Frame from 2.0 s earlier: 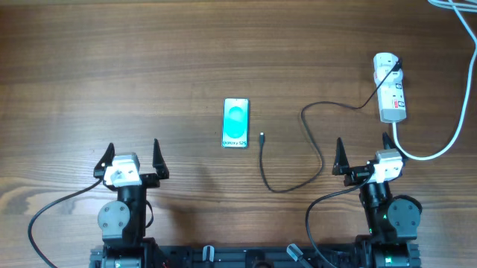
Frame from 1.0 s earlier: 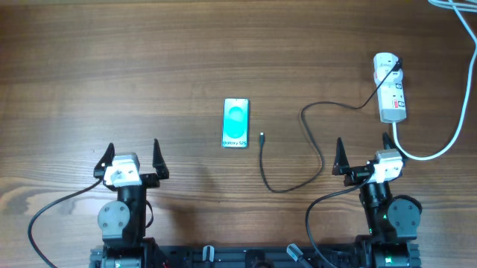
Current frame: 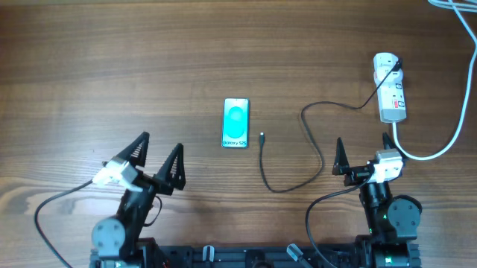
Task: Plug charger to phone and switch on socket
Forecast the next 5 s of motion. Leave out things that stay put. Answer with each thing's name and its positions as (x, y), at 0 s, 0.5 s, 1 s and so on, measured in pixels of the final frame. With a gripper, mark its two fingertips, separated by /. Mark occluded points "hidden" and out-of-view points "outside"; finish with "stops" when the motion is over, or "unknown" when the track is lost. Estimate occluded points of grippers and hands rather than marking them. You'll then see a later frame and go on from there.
robot's left gripper: (147, 133)/(179, 144) (128, 116)/(170, 132) (146, 99)/(181, 89) (184, 126)/(221, 114) (203, 121)/(241, 117) (218, 111)/(254, 110) (220, 127)/(254, 126) (221, 121)/(255, 120) (219, 125)/(252, 124) stops

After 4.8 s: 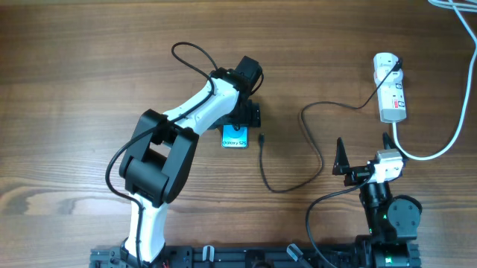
blue-screen smartphone: (236, 123) (236, 123) (236, 123) (236, 123) (237, 123) (238, 125) (248, 117) (263, 103) (255, 87) (234, 75) (227, 72)
robot's left gripper: (219, 126)/(252, 124) (220, 126)/(252, 124) (222, 127)/(254, 127) (225, 128)/(252, 127) (226, 128)/(250, 128) (227, 130)/(249, 130) (239, 126)/(261, 121) (262, 114)/(276, 97) (254, 99)/(260, 76) (231, 87)/(233, 62) (226, 85)/(228, 60)

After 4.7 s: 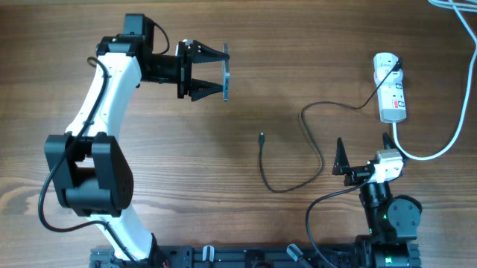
blue-screen smartphone: (226, 72) (228, 72) (230, 73) (232, 73) (232, 73) (232, 73) (236, 76) (240, 78) (240, 80) (240, 80) hidden
robot's left gripper: (226, 85)/(228, 60) (228, 85)/(230, 59) (232, 86)/(233, 60) (232, 86)/(233, 60) (232, 86)/(233, 60) (232, 86)/(233, 60) (233, 86)/(234, 60) (239, 91)/(243, 66) stops
robot's right gripper: (340, 139)/(382, 134) (340, 139)/(382, 134) (340, 139)/(382, 134) (340, 139)/(382, 134) (340, 139)/(382, 134) (325, 145)/(358, 135) (347, 149)/(352, 132) (338, 122)/(366, 123) (282, 136)/(309, 134) (229, 108)/(267, 101) (232, 89)/(261, 88)

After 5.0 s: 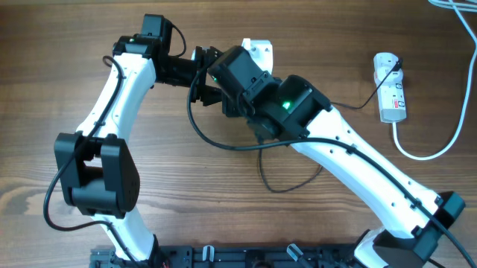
robot's left gripper: (238, 93)/(243, 68) (238, 93)/(243, 67) (238, 93)/(243, 67) (238, 94)/(243, 67) (237, 99)/(244, 59) (238, 92)/(242, 69) (239, 88)/(242, 71) (240, 84)/(241, 74) (240, 81)/(241, 74) (239, 77)/(239, 75) (240, 80)/(240, 79)
robot's right gripper: (232, 89)/(261, 88) (236, 83)/(252, 83) (236, 82)/(246, 83) (237, 81)/(243, 81) (240, 80)/(241, 80) (250, 83)/(251, 84) (246, 82)/(246, 84) (240, 79)/(240, 80) (240, 77)/(240, 79) (239, 75)/(239, 77) (240, 47)/(255, 90)

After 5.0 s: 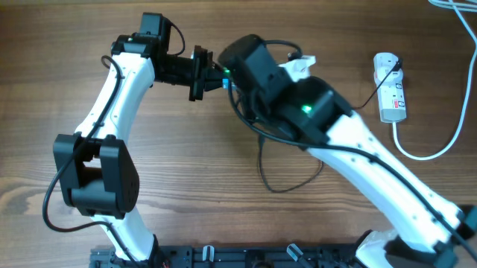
blue-screen smartphone: (237, 78) (222, 83) (207, 87) (189, 99) (187, 101) stops
robot's left gripper: (240, 80)/(240, 79) (231, 84)/(231, 84) (211, 92)/(211, 91) (188, 98)/(189, 97) stops
robot's right gripper: (240, 47)/(255, 90) (287, 88)/(334, 103) (259, 136)/(299, 138) (249, 145)/(274, 146) (253, 145)/(269, 146) (263, 138)/(275, 139) (257, 141)/(270, 142) (258, 141)/(269, 142) (259, 144)/(268, 145) stops

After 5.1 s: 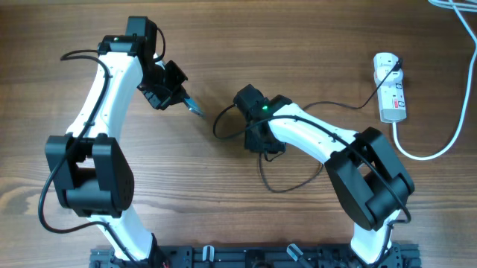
blue-screen smartphone: (186, 101) (186, 101) (186, 101) (186, 101) (188, 99) (191, 95) (195, 92) (213, 87) (241, 81) (251, 79) (250, 80)
robot's left gripper: (187, 99)/(187, 99) (187, 99)/(187, 99) (187, 99)/(187, 99) (187, 99)/(187, 99) (187, 99)/(187, 99) (187, 99)/(187, 99) (187, 99)/(188, 99) (215, 78)/(215, 78) (248, 82)/(248, 82) (253, 85)/(253, 85) (251, 85)/(252, 85)
robot's right gripper: (259, 147)/(267, 148) (260, 146)/(266, 146) (262, 146)/(265, 146) (260, 145)/(267, 146) (262, 147)/(267, 147) (263, 147)/(266, 147) (264, 147)/(265, 147) (254, 147)/(255, 147) (241, 155)/(242, 155) (244, 144)/(244, 144) (250, 134)/(251, 134)

